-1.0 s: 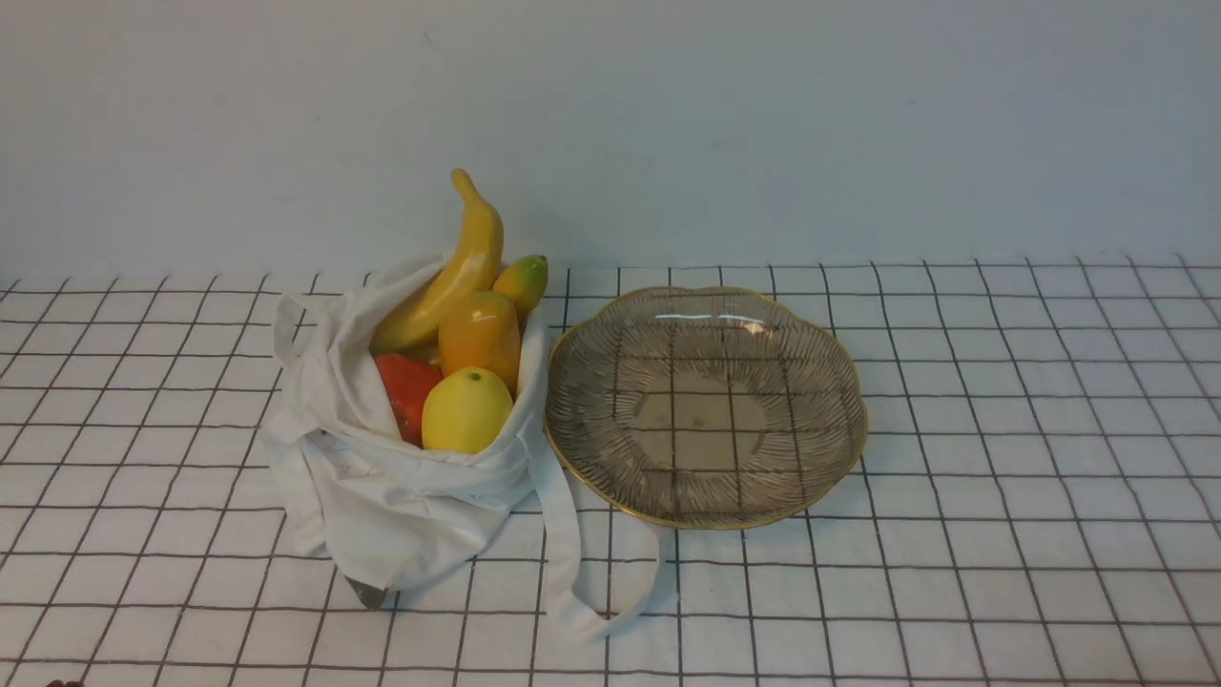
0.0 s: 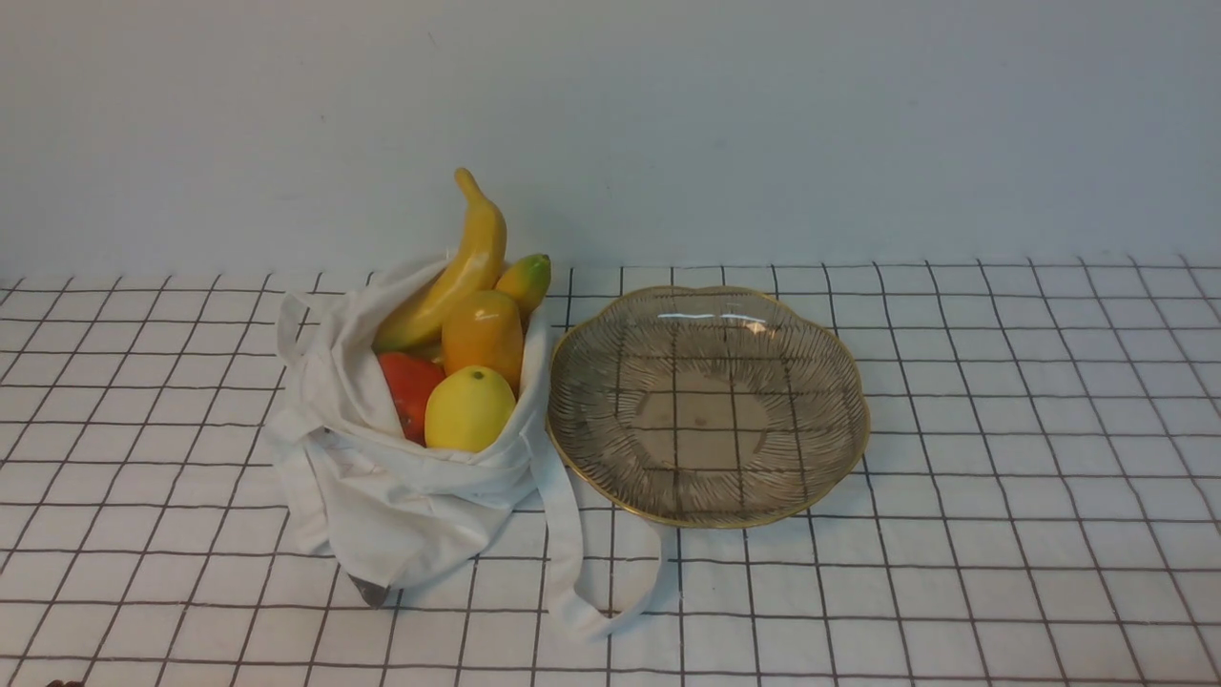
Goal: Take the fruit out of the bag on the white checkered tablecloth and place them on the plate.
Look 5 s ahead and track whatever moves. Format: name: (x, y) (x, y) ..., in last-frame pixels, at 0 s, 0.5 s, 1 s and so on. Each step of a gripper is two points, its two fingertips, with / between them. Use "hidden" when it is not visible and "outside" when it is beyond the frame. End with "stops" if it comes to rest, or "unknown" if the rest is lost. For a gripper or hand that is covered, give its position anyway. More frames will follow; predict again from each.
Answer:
yellow lemon: (467, 418) (467, 418) (467, 418) (467, 418) (467, 418) (468, 419) (468, 421) (467, 396) (524, 368) (660, 400) (720, 417)
robot's left gripper: outside outside outside (297, 363)/(297, 363) (452, 361)/(467, 369) (448, 372)/(514, 406) (458, 392)/(506, 418) (445, 353)/(496, 380) (571, 322)/(626, 352) (666, 326)/(730, 352) (631, 270)/(678, 284)

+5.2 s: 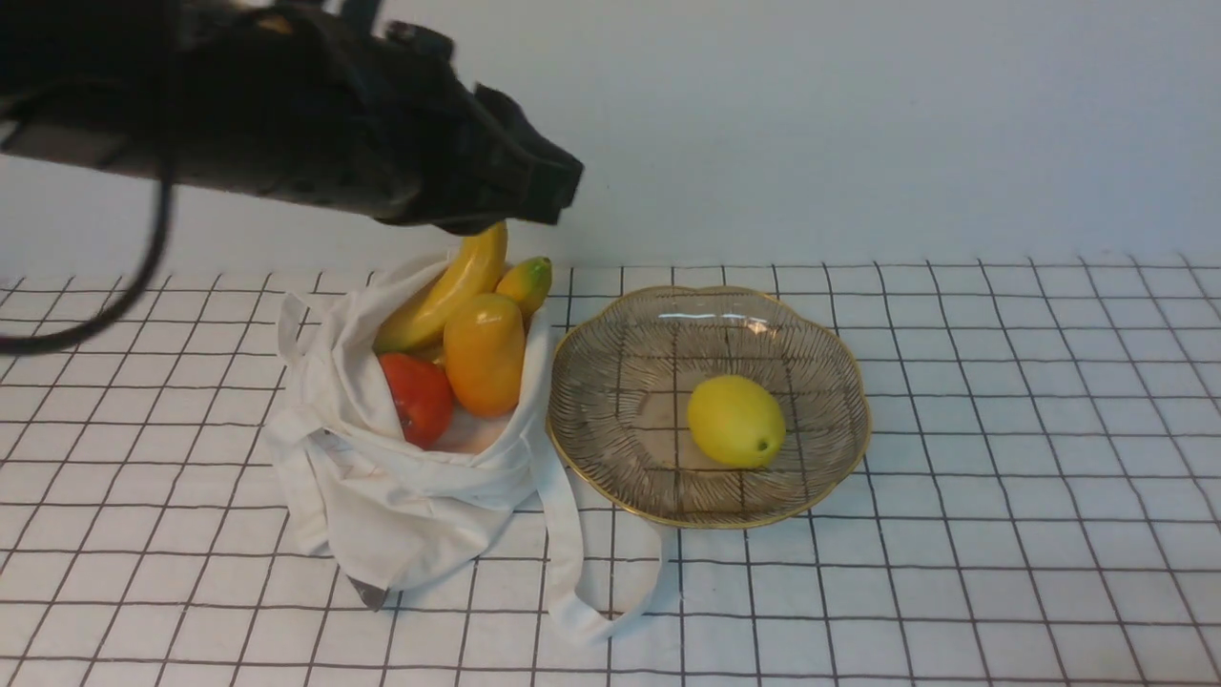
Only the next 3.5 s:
robot's left gripper: (557, 176)/(560, 177) (68, 325)/(68, 325) outside outside outside stops

